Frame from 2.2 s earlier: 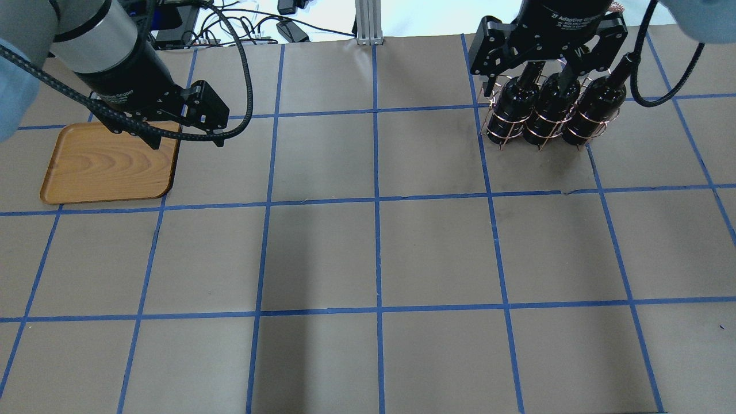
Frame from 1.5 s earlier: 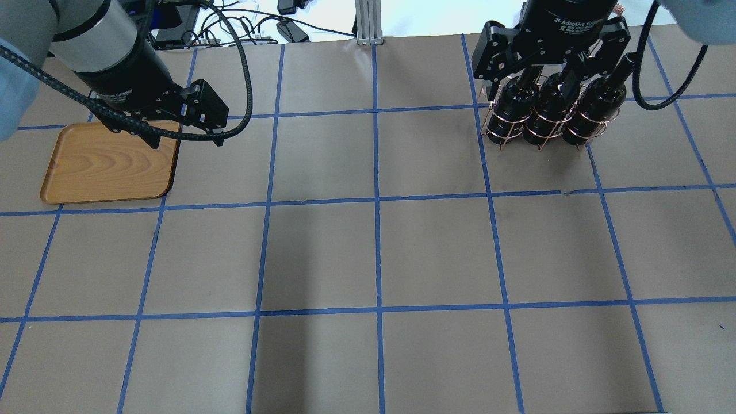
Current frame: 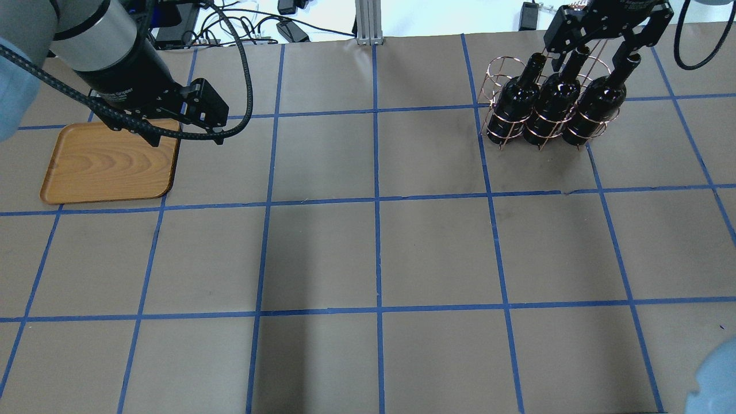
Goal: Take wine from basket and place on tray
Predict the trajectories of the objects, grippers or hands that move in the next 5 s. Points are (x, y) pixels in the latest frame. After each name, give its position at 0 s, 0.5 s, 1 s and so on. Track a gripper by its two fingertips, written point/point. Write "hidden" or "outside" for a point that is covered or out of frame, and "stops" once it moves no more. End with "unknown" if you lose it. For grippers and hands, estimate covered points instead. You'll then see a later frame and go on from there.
dark wine bottle: (554, 102) (554, 102) (554, 102) (554, 102) (562, 87) (576, 82) (567, 132) (515, 192) (456, 213) (397, 234) (358, 246)
robot's left gripper: (160, 141)/(219, 139) (160, 141)/(219, 139) (159, 141)/(219, 139) (159, 141)/(218, 139) (156, 140)/(215, 138) (153, 139)/(213, 136) (149, 137)/(209, 133) (120, 135)/(180, 127) (80, 124)/(139, 118) (50, 120)/(109, 115) (49, 122)/(108, 116)
robot's right gripper: (563, 60)/(620, 57) (564, 53)/(615, 49) (557, 57)/(603, 54) (565, 62)/(585, 61) (570, 48)/(587, 47) (596, 26)/(617, 25) (602, 71)/(626, 70) (506, 166)/(529, 166) (396, 214)/(417, 214) (351, 221)/(371, 221) (346, 216)/(365, 217)

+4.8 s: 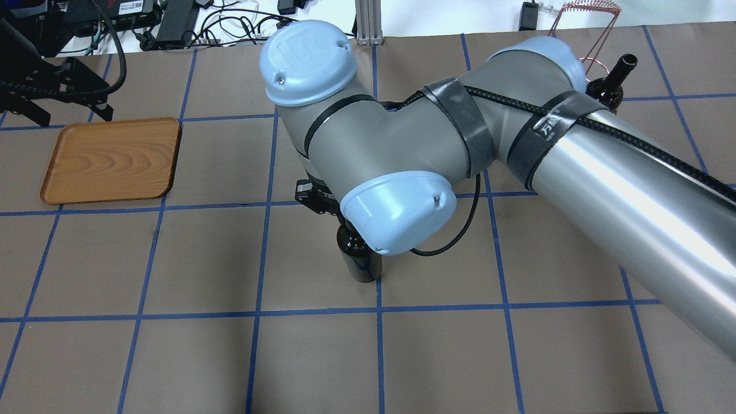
robot's left gripper: (48, 121)/(107, 115) (51, 124)/(109, 118) (53, 126)/(112, 120) (57, 126)/(116, 121) (60, 127)/(118, 122) (69, 126)/(126, 121) (120, 129)/(178, 122) (165, 134)/(226, 128) (237, 178)/(299, 177) (283, 215)/(342, 216) (298, 225)/(353, 226)
robot's right gripper: (347, 218)/(367, 218) (343, 217)/(362, 217) (334, 221)/(353, 222) (331, 219)/(351, 220) (318, 214)/(361, 218) (331, 186)/(390, 191) (435, 144)/(501, 145) (477, 124)/(547, 124) (479, 123)/(549, 123) (481, 117)/(552, 117) (482, 117)/(553, 116)

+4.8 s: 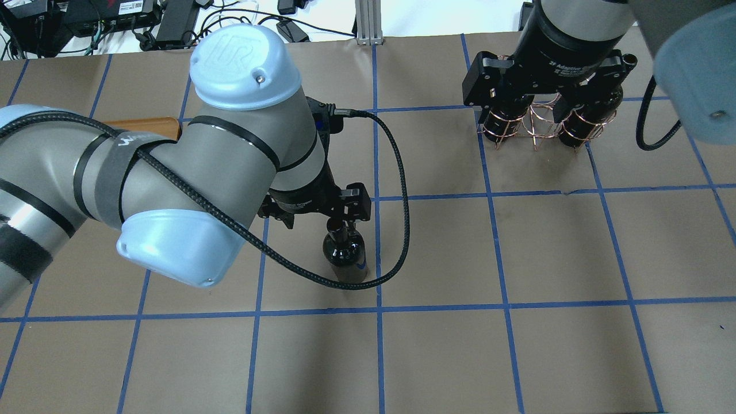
dark wine bottle: (345, 251) (345, 251) (345, 251) (345, 251) (343, 246) (326, 216) (239, 159) (169, 135) (118, 126) (85, 127) (88, 130)
robot's left gripper: (294, 222)/(350, 223) (306, 229)/(357, 231) (312, 232)/(356, 233) (318, 230)/(356, 232) (327, 231)/(346, 232) (307, 193)/(326, 195) (203, 123)/(222, 125) (92, 91)/(110, 92) (40, 86)/(57, 86) (32, 94)/(48, 95) (37, 98)/(52, 99)

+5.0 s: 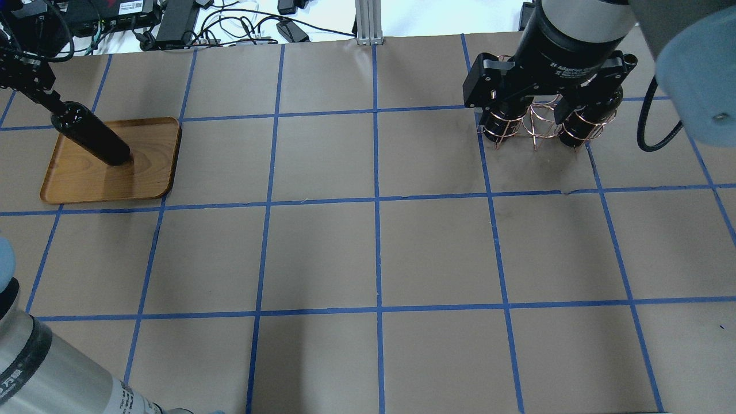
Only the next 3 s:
robot's left gripper: (37, 98)/(52, 98) (38, 101)/(54, 101) (7, 90)/(49, 91) (17, 84)/(72, 82) (105, 96)/(166, 93) (134, 116)/(197, 112) (137, 129)/(200, 125)
robot's right gripper: (483, 118)/(554, 118) (483, 118)/(554, 118) (483, 118)/(554, 118) (483, 118)/(554, 118) (484, 110)/(555, 110) (500, 75)/(573, 77) (498, 80)/(569, 82)

